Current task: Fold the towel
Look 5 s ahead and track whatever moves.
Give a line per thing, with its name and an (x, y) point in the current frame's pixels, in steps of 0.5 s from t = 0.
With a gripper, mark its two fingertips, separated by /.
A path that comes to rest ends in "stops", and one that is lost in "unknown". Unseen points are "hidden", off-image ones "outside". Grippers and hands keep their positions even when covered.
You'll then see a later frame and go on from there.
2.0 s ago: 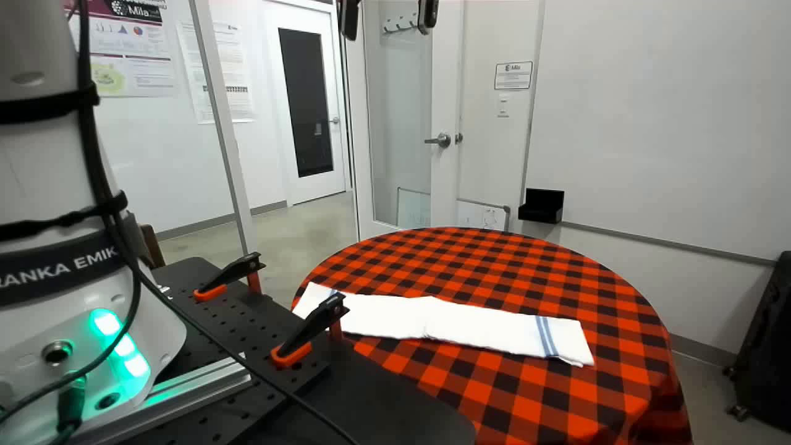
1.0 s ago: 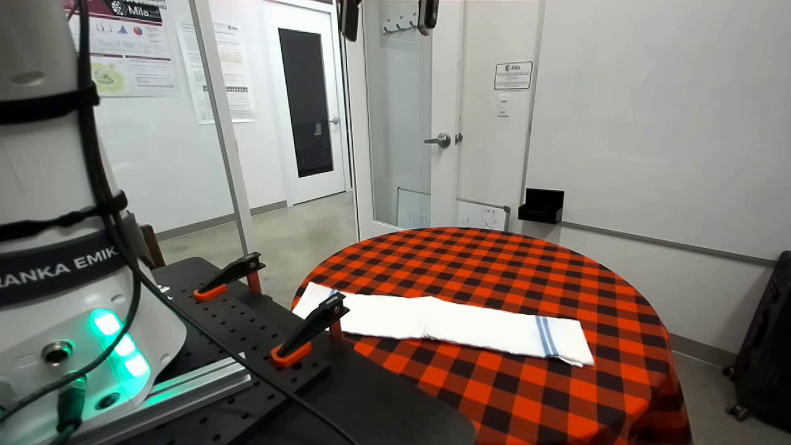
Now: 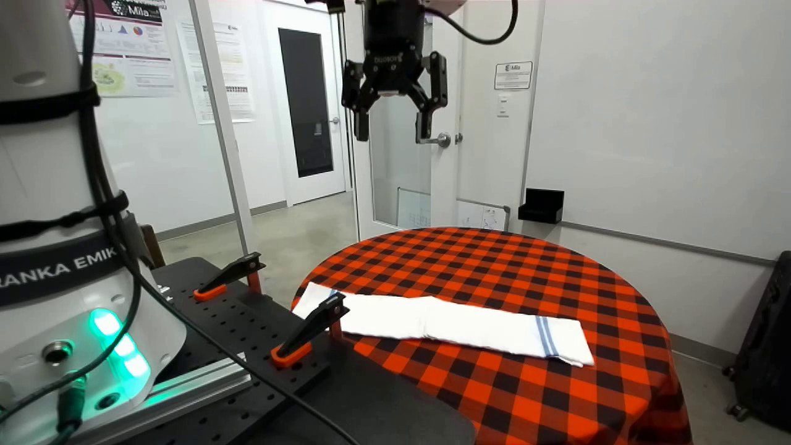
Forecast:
white towel with blue stripes: (442, 321) (442, 321) (442, 321) (442, 321) (442, 321) (442, 321) (443, 321) (446, 321) (452, 319) (459, 314) (461, 298)
gripper: (425, 146)/(370, 145) (425, 197)/(379, 194) (429, 229)/(388, 226) (439, 254)/(403, 250) (449, 281)/(415, 277) (457, 304)/(424, 299) (456, 314)/(433, 310) (448, 314)/(444, 314) (448, 313)/(448, 312) (463, 283)/(463, 283) (464, 244)/(464, 244)

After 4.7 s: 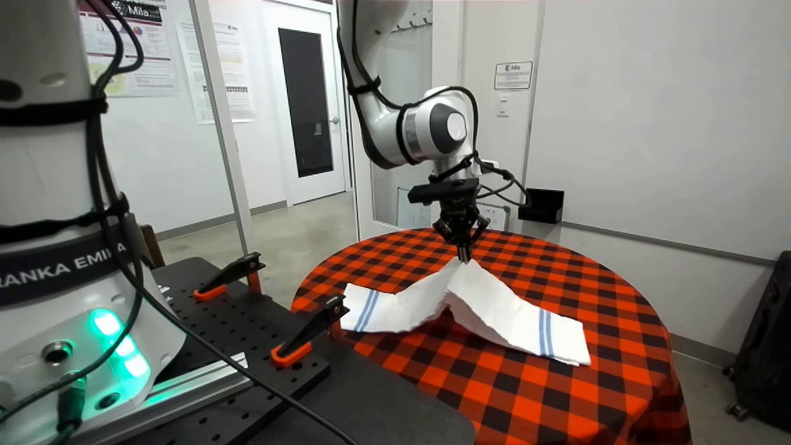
white towel with blue stripes: (462, 305) (460, 291) (470, 263) (483, 227) (505, 214) (558, 224) (493, 275) (438, 298) (388, 301) (372, 304) (378, 307)
gripper: (467, 262)/(466, 262) (465, 230)/(464, 230) (479, 177)/(478, 177) (484, 119)/(483, 119) (524, 105)/(524, 105) (559, 118)/(558, 119) (499, 199)/(499, 199) (418, 232)/(417, 232) (352, 236)/(352, 236) (325, 240)/(325, 240) (363, 245)/(362, 245)

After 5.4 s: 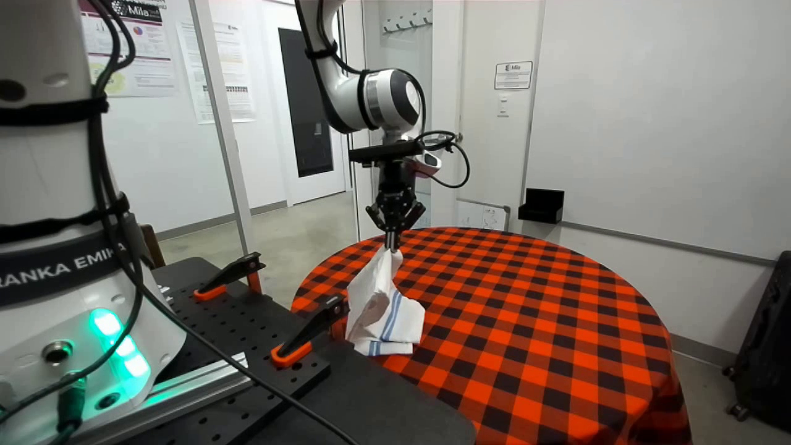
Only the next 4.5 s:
gripper: (395, 252)/(395, 252) (388, 258)/(388, 258) (384, 274)/(384, 274) (410, 275)/(409, 275) (429, 282)/(429, 282) (425, 302)/(421, 304) (433, 285)/(409, 292) (448, 240)/(410, 243) (412, 217)/(376, 206) (394, 173)/(354, 160)

